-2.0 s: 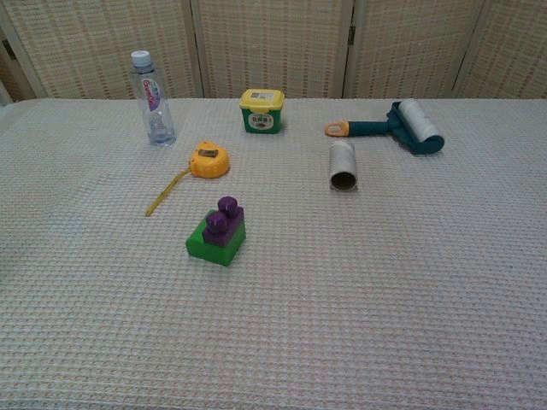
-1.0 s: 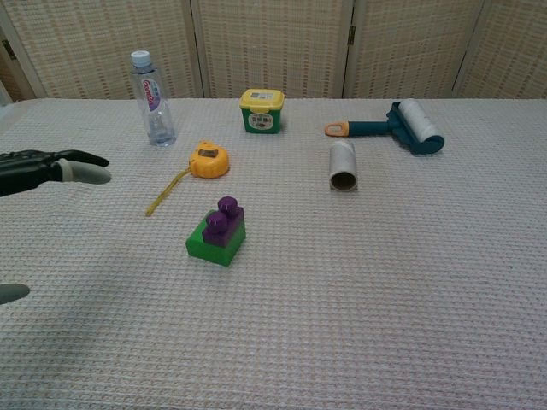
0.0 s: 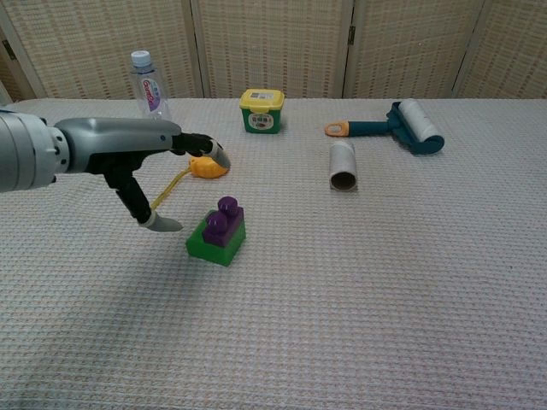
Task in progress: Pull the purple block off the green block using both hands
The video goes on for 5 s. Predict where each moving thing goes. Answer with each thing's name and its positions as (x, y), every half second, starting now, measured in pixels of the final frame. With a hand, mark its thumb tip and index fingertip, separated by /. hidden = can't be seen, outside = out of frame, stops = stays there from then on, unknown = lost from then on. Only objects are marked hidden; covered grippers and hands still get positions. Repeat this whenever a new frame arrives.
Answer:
purple block: (223, 222) (223, 222) (223, 222) (223, 222) (225, 223) (227, 222) (219, 207) (207, 174) (200, 138) (214, 128) (223, 117)
green block: (216, 237) (216, 237) (216, 237) (216, 237) (217, 237) (218, 236) (215, 224) (208, 194) (204, 164) (218, 154) (227, 146)
left robot hand: (182, 227)/(229, 167) (206, 241)/(246, 190) (217, 237)/(249, 197) (217, 244)/(245, 206) (218, 245)/(242, 209) (220, 245)/(244, 208) (214, 232)/(237, 193) (203, 200)/(226, 160) (199, 166)/(219, 124) (215, 156)/(233, 113) (226, 143)/(239, 103)
right robot hand: outside outside outside outside outside outside outside outside (449, 234)/(421, 158) (362, 190)/(351, 125) (316, 188)/(310, 126)

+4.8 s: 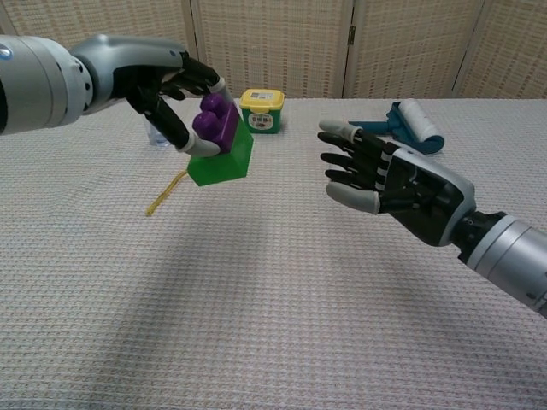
purple block: (218, 124) (230, 106) (259, 115) (260, 125) (263, 124) (264, 120) (263, 105) (238, 85) (183, 93) (173, 161) (170, 205)
green block: (221, 151) (236, 138) (264, 149) (265, 158) (266, 160) (269, 156) (286, 167) (312, 174) (342, 173) (413, 193) (460, 218)
left robot hand: (220, 150)/(236, 110) (235, 132)/(243, 91) (264, 142)/(273, 99) (265, 151)/(274, 108) (269, 151)/(277, 107) (269, 148)/(278, 103) (268, 132)/(275, 87) (242, 111)/(252, 66) (187, 117)/(203, 80) (173, 185)/(191, 146) (169, 229)/(187, 190)
right robot hand: (327, 187)/(319, 125) (300, 190)/(296, 127) (286, 189)/(287, 130) (285, 185)/(287, 135) (284, 187)/(289, 141) (286, 180)/(292, 136) (304, 186)/(306, 142) (330, 192)/(330, 148) (364, 193)/(344, 137) (439, 211)/(408, 161) (489, 233)/(449, 187)

